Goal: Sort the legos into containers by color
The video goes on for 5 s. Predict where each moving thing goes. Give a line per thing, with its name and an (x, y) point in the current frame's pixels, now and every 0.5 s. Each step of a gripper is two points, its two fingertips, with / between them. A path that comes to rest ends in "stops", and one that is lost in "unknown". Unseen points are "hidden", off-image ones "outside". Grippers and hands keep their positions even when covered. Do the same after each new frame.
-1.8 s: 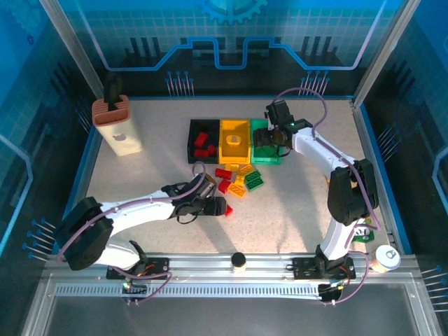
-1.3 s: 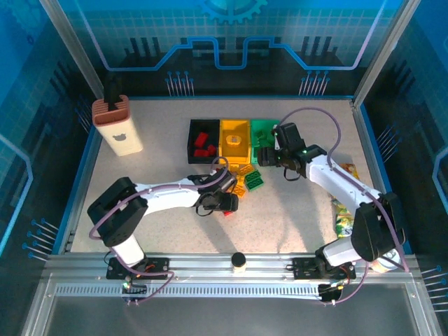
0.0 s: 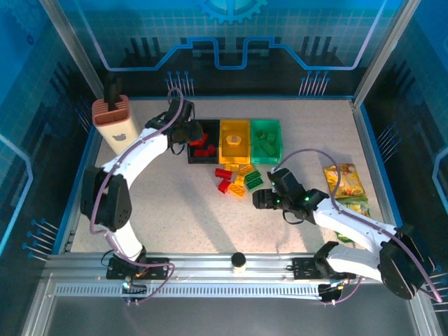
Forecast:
red lego brick: (197, 141) (208, 135) stops
green lego brick: (255, 183) (255, 183) (255, 183) hidden hidden hidden hidden hidden hidden hidden (270, 139)
robot's left gripper: (189, 135)/(197, 133) (188, 131)/(208, 127) (180, 137)/(201, 136) (176, 182)/(195, 181) (178, 192)/(196, 190) (178, 192)/(196, 191) (180, 194)/(197, 192) (184, 197)/(202, 197) (193, 203)/(211, 205) (209, 198)/(229, 201) (225, 202)/(243, 205)
robot's right gripper: (257, 197)/(275, 195) (259, 198)/(277, 196) (256, 198)/(275, 195) (247, 192)/(266, 187) (251, 184)/(269, 181) (245, 183)/(259, 182) (258, 193)/(263, 193) (261, 142)/(268, 142) (257, 138)/(276, 136) (263, 152)/(284, 151) (269, 167)/(289, 166)

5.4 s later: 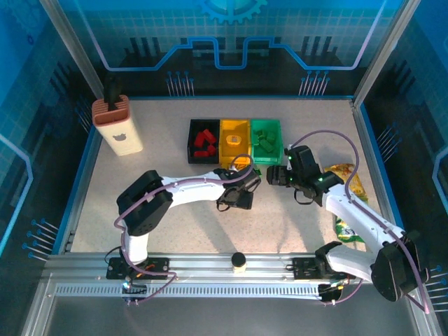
green lego brick: (253, 174) (253, 174) (253, 174) (253, 174) hidden hidden hidden hidden (260, 178) stops
long yellow lego brick: hidden (234, 196) hidden hidden hidden hidden (229, 145) hidden hidden hidden hidden
robot's left gripper: (227, 200)/(245, 203) (227, 197)/(236, 198) (217, 202)/(224, 203) (222, 169)/(229, 170) (223, 143)/(242, 147) (205, 160)/(225, 162) (187, 184)/(206, 185) (183, 189)/(201, 189) (181, 188)/(200, 188) stops
robot's right gripper: (272, 173)/(291, 173) (274, 175)/(293, 176) (274, 177)/(292, 178) (274, 179)/(292, 180) (273, 181)/(292, 182) (252, 187)/(270, 184) (234, 177)/(248, 173) (232, 181)/(243, 177) (235, 179)/(241, 177) (229, 172)/(243, 167) (230, 175)/(241, 171)

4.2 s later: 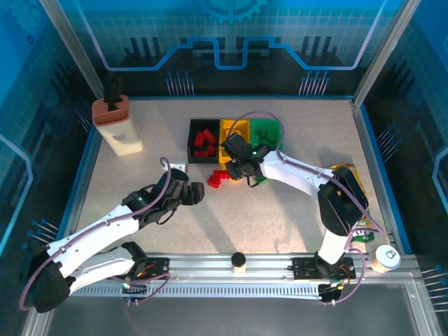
small yellow lego brick: (235, 176) (235, 176) (235, 176) (235, 176) hidden hidden hidden hidden (236, 148) stops
robot's left gripper: (181, 187)/(199, 187) (179, 189)/(198, 189) (179, 190)/(198, 190) (179, 191)/(197, 191) (178, 191)/(197, 191) (178, 191)/(196, 191) (184, 194)/(204, 194) (201, 184)/(220, 186) (207, 181)/(223, 184) (205, 179)/(214, 181) (192, 142)/(202, 142)
robot's right gripper: (234, 171)/(241, 168) (228, 176)/(243, 170) (229, 176)/(241, 172) (233, 178)/(241, 176) (232, 139)/(239, 137) (234, 150)/(250, 145) (234, 167)/(247, 163) (245, 168)/(261, 165) (257, 172)/(273, 170) (259, 175)/(275, 174) (262, 180)/(277, 179)

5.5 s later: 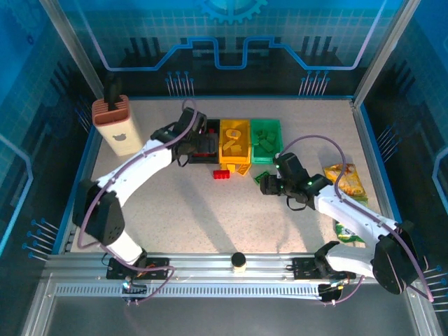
red lego brick: (221, 174) (221, 174) hidden hidden hidden hidden hidden hidden (204, 148) stops
robot's left gripper: (190, 142)/(212, 143) (199, 174)/(220, 176) (209, 172)/(228, 176) (217, 173)/(232, 177) (221, 181)/(234, 185) (225, 179)/(236, 184) (226, 181)/(232, 183) (206, 155)/(213, 156) (195, 142)/(202, 141) (186, 145)/(206, 144) (182, 176)/(202, 174)
robot's right gripper: (265, 183)/(280, 183) (266, 187)/(281, 187) (267, 188)/(283, 188) (268, 189)/(283, 188) (269, 191)/(284, 191) (271, 191)/(286, 191) (271, 191)/(286, 191) (271, 190)/(286, 190) (271, 190)/(286, 190) (272, 192)/(287, 192) (259, 178)/(278, 178)

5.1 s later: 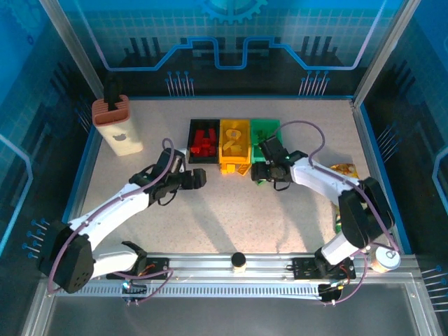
green lego brick: (262, 178) (262, 179) (263, 175) (265, 157) (266, 143) (266, 144) stops
robot's left gripper: (182, 177)/(202, 176) (180, 187)/(200, 186) (180, 187)/(199, 186) (183, 189)/(203, 189) (187, 193)/(206, 193) (200, 185)/(219, 186) (217, 169)/(232, 171) (217, 168)/(227, 169) (218, 169)/(223, 170) (226, 142)/(232, 142) (224, 134)/(245, 138)
robot's right gripper: (257, 174)/(275, 175) (257, 176)/(274, 178) (261, 180)/(266, 181) (264, 144)/(270, 145) (256, 133)/(277, 133) (262, 161)/(281, 161) (272, 171)/(287, 172) (275, 178)/(289, 179) (276, 178)/(290, 180) (275, 182)/(288, 184) (276, 183)/(290, 185)

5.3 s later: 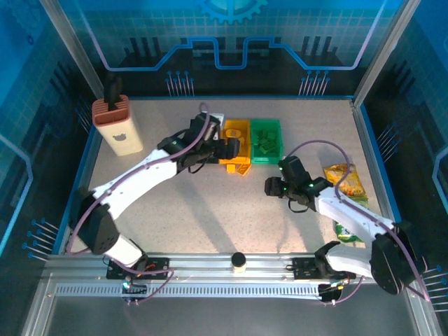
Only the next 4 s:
long yellow lego brick: (244, 169) hidden hidden hidden (249, 177) (250, 177) (251, 177) (245, 158) (238, 139)
robot's left gripper: (213, 143)/(235, 146) (190, 175)/(211, 177) (181, 180)/(202, 181) (181, 180)/(201, 181) (181, 181)/(201, 182) (181, 181)/(201, 182) (181, 181)/(200, 182) (181, 183)/(200, 184) (179, 191)/(198, 190)
robot's right gripper: (269, 186)/(283, 187) (240, 175)/(255, 175) (239, 169)/(253, 170) (238, 167)/(250, 168) (248, 176)/(255, 178) (247, 173)/(261, 175) (252, 177)/(260, 178) (248, 166)/(255, 166) (235, 133)/(248, 133)

